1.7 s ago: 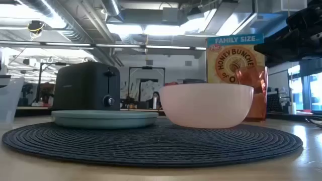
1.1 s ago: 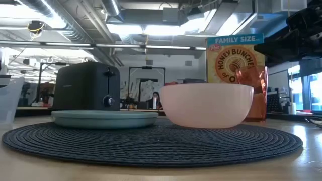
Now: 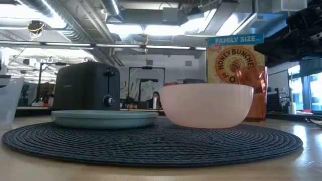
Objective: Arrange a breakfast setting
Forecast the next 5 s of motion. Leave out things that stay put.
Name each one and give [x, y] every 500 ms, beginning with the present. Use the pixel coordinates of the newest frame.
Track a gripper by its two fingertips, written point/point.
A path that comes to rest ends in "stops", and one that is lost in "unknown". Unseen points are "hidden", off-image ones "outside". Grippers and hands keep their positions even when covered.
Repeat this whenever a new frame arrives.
robot's left gripper: outside outside [87, 5]/[87, 5] [88, 3]/[88, 3] outside [108, 17]/[108, 15] [134, 25]/[136, 20] [162, 37]/[166, 32] [188, 46]/[194, 42] [199, 57]/[205, 53] [201, 58]/[206, 53]
robot's right gripper: [257, 49]/[255, 50] [252, 49]/[251, 49] [254, 45]/[253, 46] [254, 46]/[253, 47] [254, 25]/[252, 30] [250, 18]/[252, 26] [249, 12]/[251, 20] [249, 20]/[253, 27] [251, 30]/[254, 36] [252, 32]/[254, 39] [251, 24]/[252, 33]

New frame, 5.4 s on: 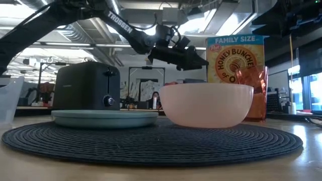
Honey Bunches of Oats cereal box: [236, 75] [236, 75] [237, 75] [237, 75] [237, 75] [237, 70] [240, 56] [229, 43] [228, 37] [215, 38] [208, 35]
robot's left gripper: [203, 66]/[209, 62] [206, 64]/[212, 60] [206, 63]/[212, 60] [207, 63]/[214, 59] [207, 62]/[214, 60] [206, 66]/[213, 64] [209, 64]/[215, 61] [212, 63]/[216, 61] [212, 57]/[214, 56] [191, 55]/[192, 55] [187, 55]/[188, 55]
robot's right gripper: [251, 24]/[252, 33] [250, 14]/[251, 22] [240, 11]/[245, 9] [242, 32]/[244, 29] [245, 41]/[245, 40] [239, 39]/[239, 39] [235, 16]/[235, 16] [231, 2]/[231, 2] outside outside/[234, 5] [214, 8]/[213, 9]

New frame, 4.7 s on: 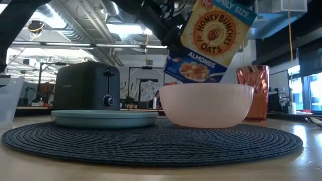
Honey Bunches of Oats cereal box: [210, 40] [207, 32] [206, 22] [206, 11] [199, 10] [178, 13] [157, 16] [153, 23] [152, 31] [150, 37] [152, 37]
robot's left gripper: [186, 54]/[187, 54] [183, 51]/[184, 51] [174, 40]/[174, 38] [172, 42]/[171, 37] [163, 40]/[162, 37] [137, 35]/[134, 33] [112, 25]/[104, 24] [113, 22]/[105, 24] [118, 26]/[108, 28] [123, 24]/[112, 28] [126, 18]/[115, 23]
robot's right gripper: [230, 3]/[226, 7] [212, 7]/[212, 7] outside outside outside outside outside outside stops

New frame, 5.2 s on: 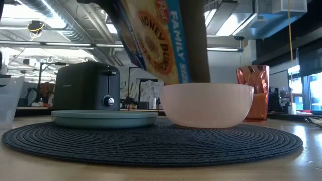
robot's left gripper: [129, 17]/[118, 23] [132, 18]/[121, 24] [127, 21]/[116, 26] [126, 22]/[116, 27] [123, 21]/[113, 25] [123, 21]/[114, 25] [123, 21]/[114, 25] [124, 20]/[115, 25] [125, 16]/[116, 21] [126, 15]/[116, 20] [125, 20]/[115, 25]

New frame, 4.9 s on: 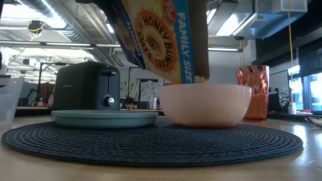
Honey Bunches of Oats cereal box: [154, 36] [151, 39] [151, 38] [152, 39] [151, 39] [153, 39] [153, 40] [153, 39] [153, 38] [155, 28] [170, 8]
robot's left gripper: [125, 17]/[116, 23] [124, 23]/[114, 27] [123, 24]/[113, 28] [121, 30]/[111, 32] [120, 30]/[111, 33] [120, 30]/[111, 33] [120, 31]/[111, 33] [119, 31]/[110, 33] [119, 32]/[109, 33] [116, 32]/[107, 33] [123, 30]/[115, 27]
robot's right gripper: outside outside [227, 3]/[221, 15] [227, 16]/[221, 26] [206, 31]/[204, 37] [211, 36]/[210, 39] [222, 31]/[217, 38] [211, 36]/[210, 41] [202, 34]/[202, 35] [202, 9]/[202, 9] outside

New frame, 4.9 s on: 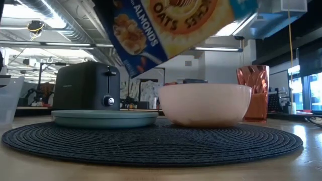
Honey Bunches of Oats cereal box: [165, 9] [188, 5] [211, 2] [209, 4] [205, 5] [205, 2] [205, 0] [203, 0] [203, 2] [208, 8] [217, 18]
robot's left gripper: [118, 31]/[110, 29] [148, 27]/[144, 25] [176, 40]/[174, 35] [183, 47]/[184, 44] [180, 49]/[181, 45] [177, 41]/[179, 37] [179, 37]/[181, 33] [183, 18]/[182, 13] [185, 22]/[184, 17] [185, 43]/[188, 38] [181, 44]/[184, 38]
robot's right gripper: outside outside outside outside outside outside outside outside outside outside/[220, 0] [228, 10]/[228, 12]

